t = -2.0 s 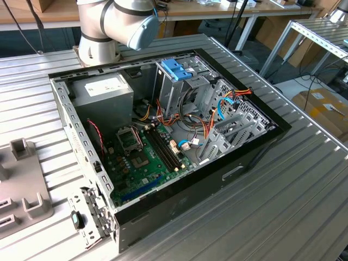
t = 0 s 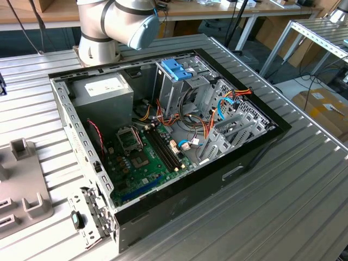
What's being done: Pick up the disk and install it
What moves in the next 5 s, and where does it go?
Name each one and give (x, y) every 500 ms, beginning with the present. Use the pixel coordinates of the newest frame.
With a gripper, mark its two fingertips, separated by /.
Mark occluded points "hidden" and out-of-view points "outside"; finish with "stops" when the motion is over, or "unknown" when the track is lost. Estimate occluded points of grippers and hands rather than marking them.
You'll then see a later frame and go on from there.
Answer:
hard disk in blue caddy: (2, 85) (2, 85) (2, 84) (3, 83) (3, 83) (4, 79) (5, 74) (6, 67) (7, 61) (7, 61) (8, 59)

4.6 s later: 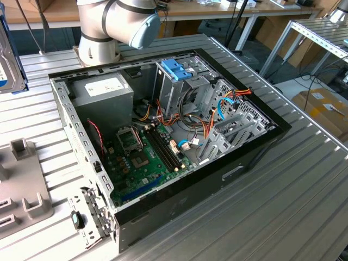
hard disk in blue caddy: (7, 60) (8, 58) (8, 56) (9, 53) (10, 51) (10, 51) (11, 51) (11, 51) (15, 49) (21, 48) (28, 47)
gripper: outside outside outside outside outside outside outside outside outside (9, 21)/(12, 29) (21, 20)/(24, 28)

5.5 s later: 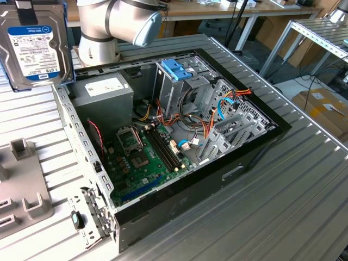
hard disk in blue caddy: (34, 46) (46, 45) (58, 44) (69, 42) (77, 41) (87, 40) (97, 39) (104, 38) (112, 38) (117, 37) (127, 36)
gripper: (30, 19)/(33, 27) (44, 18)/(48, 26) (55, 17)/(59, 25) (67, 16)/(72, 24) (78, 16)/(83, 23) (91, 15)/(96, 22) (94, 14)/(99, 21) (96, 14)/(101, 21) (109, 13)/(115, 20) (118, 13)/(124, 19) (127, 12)/(132, 19)

